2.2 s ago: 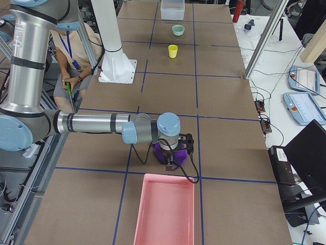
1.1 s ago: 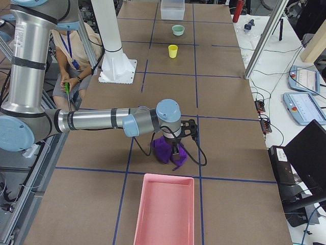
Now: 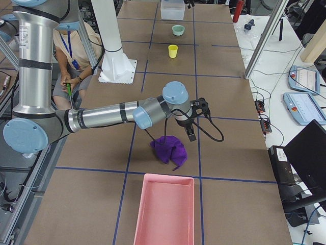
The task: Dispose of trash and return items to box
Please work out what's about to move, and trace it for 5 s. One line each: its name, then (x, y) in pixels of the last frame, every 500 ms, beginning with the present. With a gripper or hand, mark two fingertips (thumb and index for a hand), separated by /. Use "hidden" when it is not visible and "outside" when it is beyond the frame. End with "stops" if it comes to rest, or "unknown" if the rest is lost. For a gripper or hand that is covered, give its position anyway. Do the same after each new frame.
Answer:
yellow cup: (173, 51) (173, 51) (173, 51) (172, 51) (171, 51) (178, 35) (187, 17) hidden hidden hidden (169, 7)
human hand on the left: (69, 83)/(66, 89) (70, 80)/(66, 86) (70, 79)/(66, 84) (69, 80)/(66, 85) (67, 82)/(65, 88) (67, 82)/(65, 88) (67, 82)/(65, 88) (69, 80)/(66, 85) (71, 77)/(68, 82) stops
robot's left gripper: (192, 10)/(189, 11) (184, 26)/(184, 28) (177, 38)/(179, 41) (171, 45)/(172, 48) (169, 49)/(170, 50) (177, 39)/(177, 39) (187, 15)/(187, 15) outside outside (174, 1)/(174, 2) (170, 9)/(170, 9)

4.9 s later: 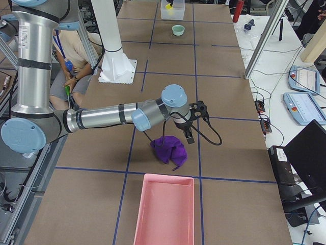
purple cloth: (170, 151) (170, 151) (170, 151) (170, 151) (170, 151) (172, 148) (177, 144) (182, 150) (183, 169) (172, 188) (166, 201)
human hand on the left: (71, 78)/(68, 82) (71, 78)/(68, 82) (71, 78)/(68, 82) (71, 78)/(68, 82) (74, 77)/(72, 81) outside outside outside outside outside (49, 35)/(46, 32)
human hand on the right: (65, 84)/(68, 92) (64, 84)/(67, 92) (64, 84)/(67, 92) (64, 84)/(67, 91) (67, 85)/(70, 92) (70, 83)/(73, 90) (73, 79)/(76, 86) stops
robot's left gripper: (170, 9)/(170, 9) (173, 7)/(168, 10) (182, 2)/(176, 6) (186, 1)/(180, 5) outside/(181, 4) outside/(182, 4) outside/(182, 4) outside/(184, 4) (191, 2)/(187, 7) (193, 7)/(190, 11) (192, 13)/(189, 17)
robot's right gripper: (185, 125)/(191, 141) (186, 124)/(191, 140) (186, 116)/(192, 130) (178, 124)/(183, 137) (174, 135)/(178, 147) (173, 141)/(175, 145) (176, 140)/(176, 140) (185, 133)/(185, 134) (186, 160)/(187, 160) (171, 167)/(175, 174) (177, 146)/(183, 164)

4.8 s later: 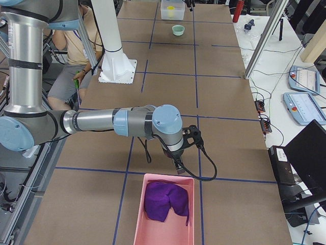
pale green bowl: (178, 30) (178, 30) (178, 30) (177, 30) (176, 29) (177, 19) (179, 2) (177, 1) (175, 1) (175, 2) (175, 5)
human hand on the left: (49, 35)/(46, 32) outside outside outside (68, 57)/(67, 63) (75, 78)/(72, 85) stops
robot's left gripper: (193, 10)/(190, 14) (187, 18)/(186, 22) (180, 23)/(179, 27) (177, 27)/(177, 29) (176, 29)/(176, 29) (179, 17)/(179, 17) outside outside outside outside outside
robot's right gripper: (174, 154)/(180, 169) (182, 136)/(188, 153) (184, 132)/(189, 148) stops

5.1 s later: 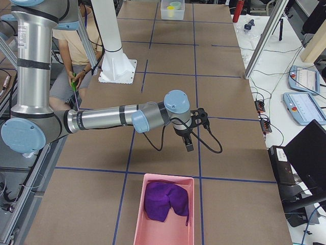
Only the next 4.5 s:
human hand on the right: (74, 79)/(75, 87) (74, 80)/(76, 87) (75, 66)/(75, 69) (76, 50)/(74, 49) (76, 37)/(72, 32) outside outside outside (76, 34)/(71, 31) (76, 34)/(71, 31)
robot's left gripper: outside outside outside outside/(178, 1) stops
robot's right gripper: (184, 132)/(190, 148) (187, 126)/(192, 142) (183, 128)/(187, 144) (183, 130)/(185, 146) (182, 131)/(184, 147) (178, 136)/(181, 152) (168, 151)/(170, 168) stops

